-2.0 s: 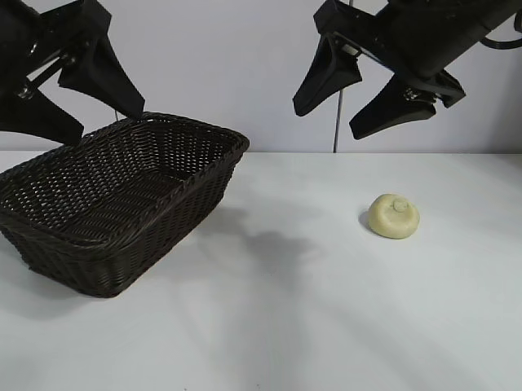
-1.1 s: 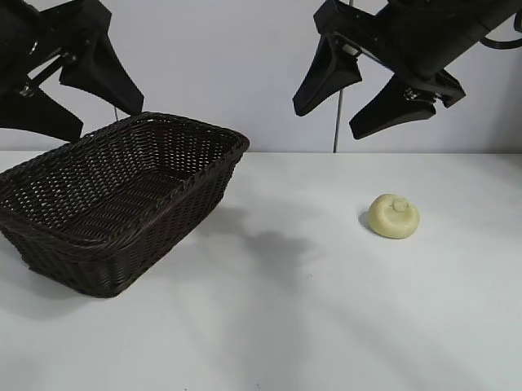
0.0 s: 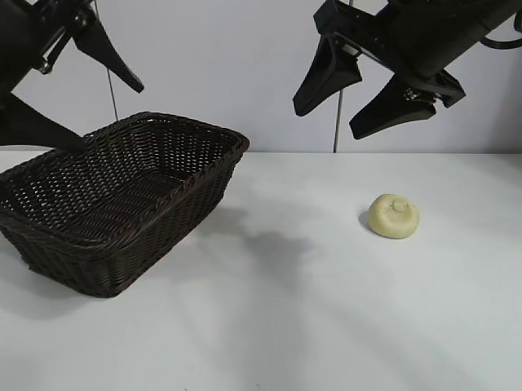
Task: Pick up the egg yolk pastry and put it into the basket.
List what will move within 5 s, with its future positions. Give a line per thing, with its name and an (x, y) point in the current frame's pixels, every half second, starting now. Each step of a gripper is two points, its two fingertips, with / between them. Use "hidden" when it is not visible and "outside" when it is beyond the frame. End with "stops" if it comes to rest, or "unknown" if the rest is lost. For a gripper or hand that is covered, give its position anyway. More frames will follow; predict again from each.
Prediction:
dark brown wicker basket: (117, 201) (117, 201) (117, 201) (117, 201) (117, 200) (117, 201) (118, 201) (118, 202) (119, 202) (131, 201) (137, 197)
robot's left gripper: (97, 141)/(135, 103) outside/(39, 129) outside/(26, 146) (10, 221)/(61, 192) (13, 225)/(62, 196) outside/(49, 188) (4, 262)/(51, 231) (15, 264)/(59, 234) (21, 261)/(57, 237) (34, 254)/(42, 248) (34, 230)/(42, 225)

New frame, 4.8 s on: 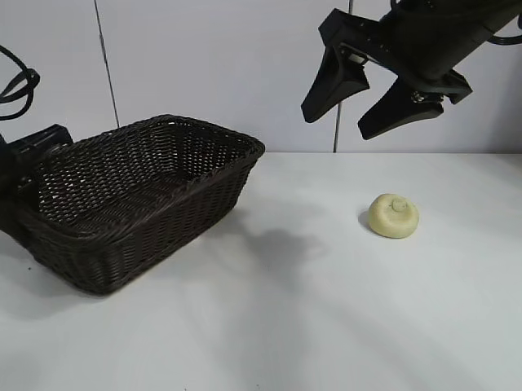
dark brown wicker basket: (132, 200) (144, 192) (155, 184) (164, 178) (174, 199) (177, 216) (180, 233) (182, 241) stops
robot's left gripper: (28, 248)/(36, 242) (41, 208)/(49, 202) (38, 210)/(47, 205) (48, 177)/(56, 174) (66, 190)/(73, 188) (75, 190)/(82, 189) (85, 224)/(92, 222) (88, 226)/(110, 220) (58, 206)/(96, 198) (12, 165)/(54, 163) outside

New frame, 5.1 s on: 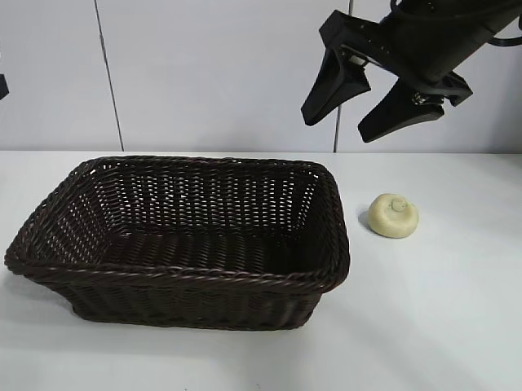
robot's right gripper: (315, 124)/(351, 136) (315, 124)/(352, 136) (316, 124)/(352, 136) (316, 124)/(352, 136) (316, 121)/(352, 133) (314, 125)/(351, 138) (337, 148)/(377, 158) (382, 167)/(425, 175) (417, 157)/(461, 168) (398, 126)/(439, 136) (395, 164)/(433, 171)

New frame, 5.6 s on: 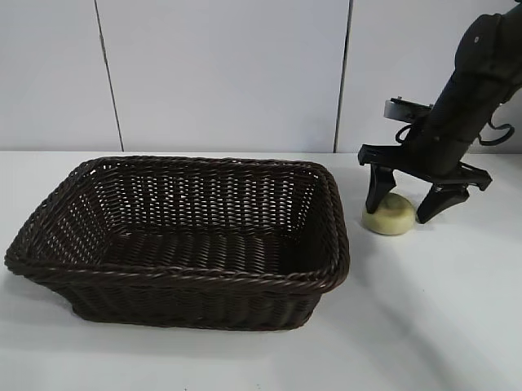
pale yellow egg yolk pastry: (389, 214) (393, 190) (359, 137) (274, 85) (215, 131) (211, 195) (207, 209) (212, 256) stops
robot's right gripper: (376, 213)/(410, 220) (388, 201)/(391, 201) (355, 138)/(357, 138) (263, 85)/(265, 85) (166, 103)/(169, 104) (197, 194)/(200, 194) (190, 202)/(205, 201) (215, 163)/(253, 155) (378, 128)/(413, 121) (467, 119)/(505, 122) outside

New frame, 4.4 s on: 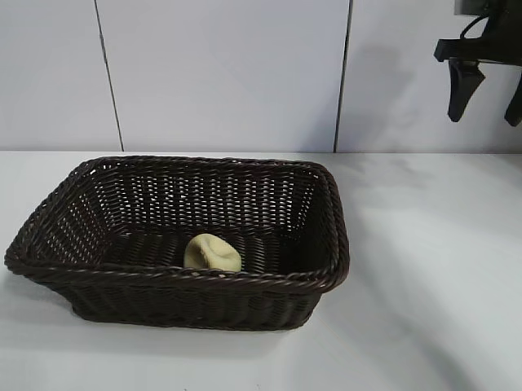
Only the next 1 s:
robot's right gripper: (459, 119)/(497, 122) outside outside

